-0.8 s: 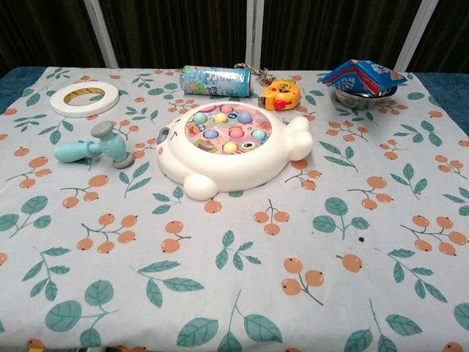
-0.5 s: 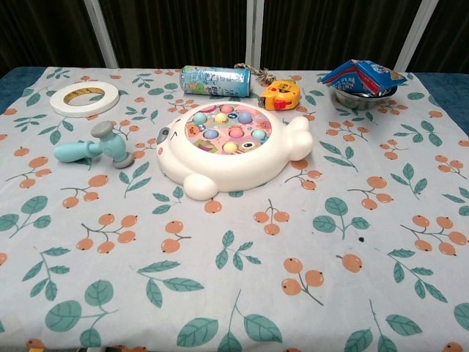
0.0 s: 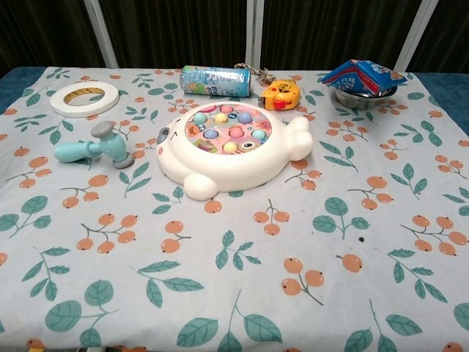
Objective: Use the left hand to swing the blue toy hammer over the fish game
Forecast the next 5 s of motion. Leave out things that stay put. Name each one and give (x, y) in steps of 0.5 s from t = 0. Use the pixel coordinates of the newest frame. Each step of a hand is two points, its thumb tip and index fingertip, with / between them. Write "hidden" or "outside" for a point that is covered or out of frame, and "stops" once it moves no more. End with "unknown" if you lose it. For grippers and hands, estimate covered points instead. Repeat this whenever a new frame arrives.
blue toy hammer: (97, 147) (97, 147) (97, 147) (97, 147) (97, 147) (97, 147) (97, 142) (118, 111) (157, 95) (177, 96) (186, 105)
left robot hand: outside (60, 126)/(86, 97) (81, 147)/(99, 118) (93, 156)/(107, 126) (98, 157)/(111, 127) (101, 154)/(110, 129) (103, 149)/(111, 127) (122, 119)/(130, 94) (158, 105)/(170, 79) (180, 106)/(197, 81) (190, 112)/(208, 88)

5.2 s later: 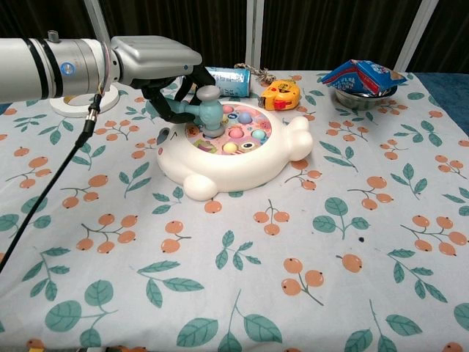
blue toy hammer: (191, 111) (202, 98) (220, 112) (227, 107) (237, 105) (193, 86) (102, 115) (82, 137) (77, 146) (79, 142) (80, 139)
left robot hand: (195, 117)/(213, 94) (206, 106)/(225, 82) (224, 119)/(245, 95) (232, 114)/(255, 91) (242, 113)/(264, 89) (199, 95)/(216, 69) (108, 124)/(119, 98) (89, 148)/(104, 124) (80, 156)/(102, 134) (85, 148)/(104, 126) (84, 147)/(103, 125)

